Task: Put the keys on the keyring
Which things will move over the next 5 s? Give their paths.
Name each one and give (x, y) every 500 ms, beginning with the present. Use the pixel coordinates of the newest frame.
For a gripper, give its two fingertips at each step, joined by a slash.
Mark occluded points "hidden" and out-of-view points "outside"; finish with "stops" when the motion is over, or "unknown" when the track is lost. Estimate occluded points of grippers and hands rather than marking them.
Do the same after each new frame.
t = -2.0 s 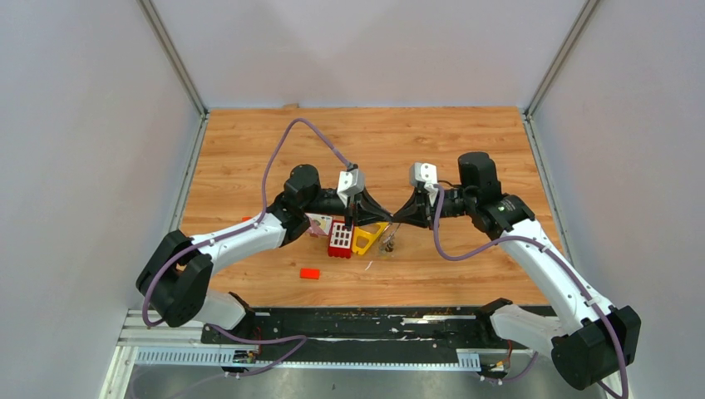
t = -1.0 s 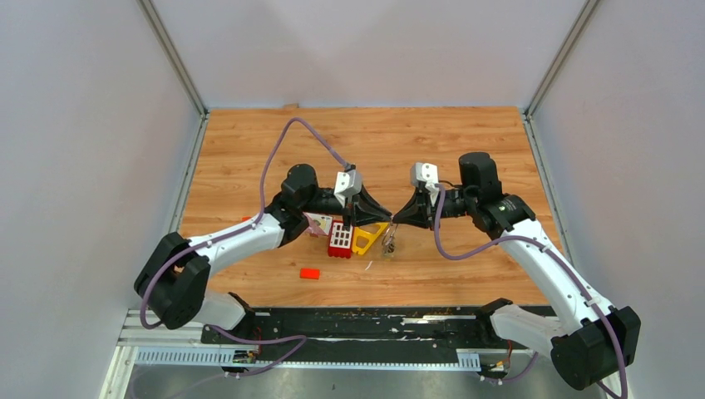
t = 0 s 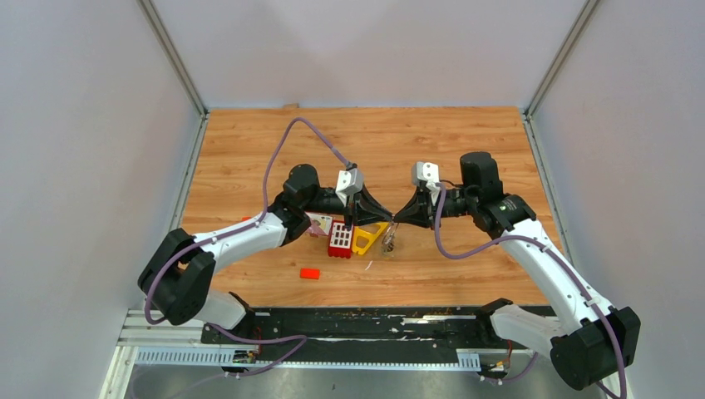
metal keyring with keys: (390, 239) (390, 238) (389, 240) (377, 242) (361, 238) (352, 250) stops
robot's left gripper: (393, 217)/(393, 219) (394, 219)/(394, 219) (393, 220)/(393, 220) (384, 221)/(384, 221) (365, 214)/(365, 214) (350, 227)/(350, 227) stops
robot's right gripper: (393, 219)/(393, 218) (393, 219)/(393, 218) (394, 220)/(394, 216) (398, 218)/(399, 208) (386, 171)/(390, 162) (333, 149)/(336, 140) (308, 186)/(314, 175) (305, 183)/(312, 173) (301, 182)/(305, 176) (301, 182)/(302, 181) (303, 182)/(303, 181)

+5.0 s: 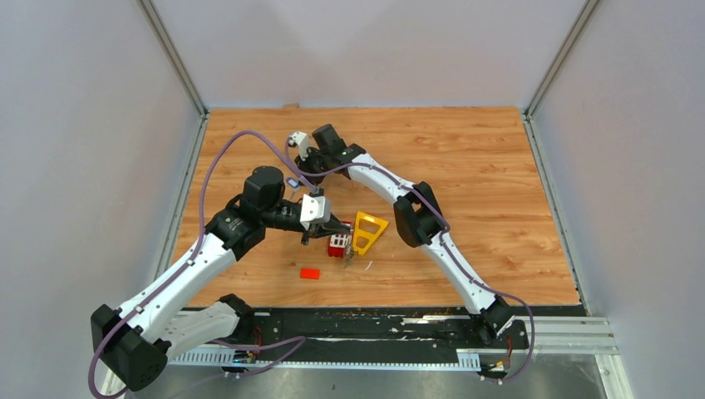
key with blue tag: (293, 185) (323, 184) (370, 180) (409, 214) (419, 234) (415, 238) stops
robot's right gripper: (303, 182)/(304, 181) (327, 180)/(327, 179) (373, 175)/(373, 174) (412, 208)/(412, 207) (423, 227)/(423, 226) (420, 231)/(420, 230) (418, 232)/(420, 228) (424, 241)/(427, 228) (424, 237)/(423, 224) (423, 238)/(422, 229) (422, 239)/(421, 235)

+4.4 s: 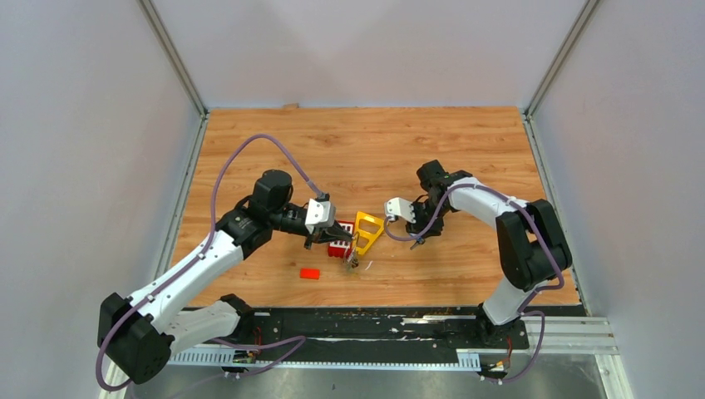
metal keyring with keys: (352, 255) (352, 255) (352, 255) (351, 255) (351, 255) (352, 255) (352, 254) (352, 250) (363, 238) (374, 228) (376, 228)
key with blue tag: (416, 240) (416, 240) (416, 240) (416, 240) (416, 240) (416, 240) (417, 238) (420, 230) (410, 216) (391, 217) (388, 216)
robot's left gripper: (352, 238)/(352, 238) (352, 238)/(352, 238) (352, 238)/(352, 238) (352, 238)/(352, 238) (352, 238)/(352, 238) (352, 238)/(352, 238) (352, 238)/(352, 238) (353, 234)/(353, 234) (364, 219)/(364, 219) (376, 204)/(376, 204) (378, 204)/(378, 204)
robot's right gripper: (423, 237)/(422, 228) (422, 239)/(421, 235) (424, 241)/(423, 235) (424, 240)/(423, 234) (425, 239)/(424, 235) (425, 239)/(424, 236) (425, 238)/(425, 237) (425, 230)/(425, 229) (409, 214)/(409, 213) (389, 217)/(389, 216) (385, 214)/(385, 213)

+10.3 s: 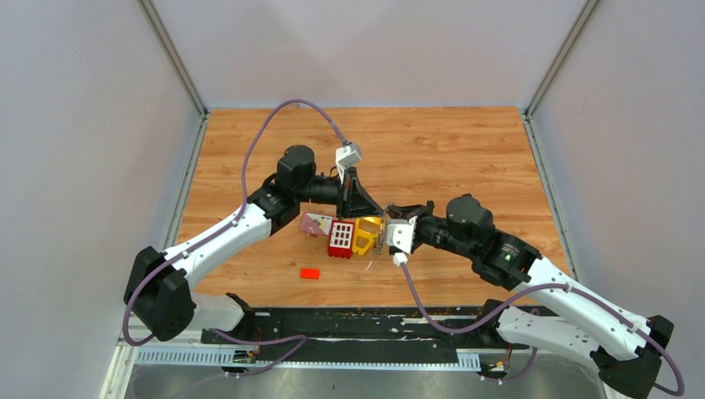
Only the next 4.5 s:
metal keyring with keys: (380, 238) (380, 238) (378, 241) (376, 244) (374, 247) (372, 248) (372, 245) (375, 234) (378, 229) (387, 225)
key with blue tag: (389, 211) (389, 211) (390, 211) (387, 216) (383, 221) (379, 229) (376, 237) (376, 232) (376, 230) (376, 223)
robot's left gripper: (384, 213)/(384, 213) (384, 213)/(384, 213) (381, 217)/(381, 217) (380, 222)/(380, 222) (377, 229)/(377, 229) (378, 226)/(378, 226) (378, 228)/(378, 228) (378, 215)/(378, 215) (381, 211)/(381, 211) (375, 200)/(375, 200)
robot's right gripper: (387, 210)/(387, 208) (387, 210)/(387, 208) (387, 212)/(387, 211) (385, 216)/(385, 215) (382, 221)/(382, 220) (384, 218)/(384, 217) (389, 218)/(389, 210) (397, 225)/(401, 204) (385, 236)/(386, 218) (390, 219)/(390, 217)

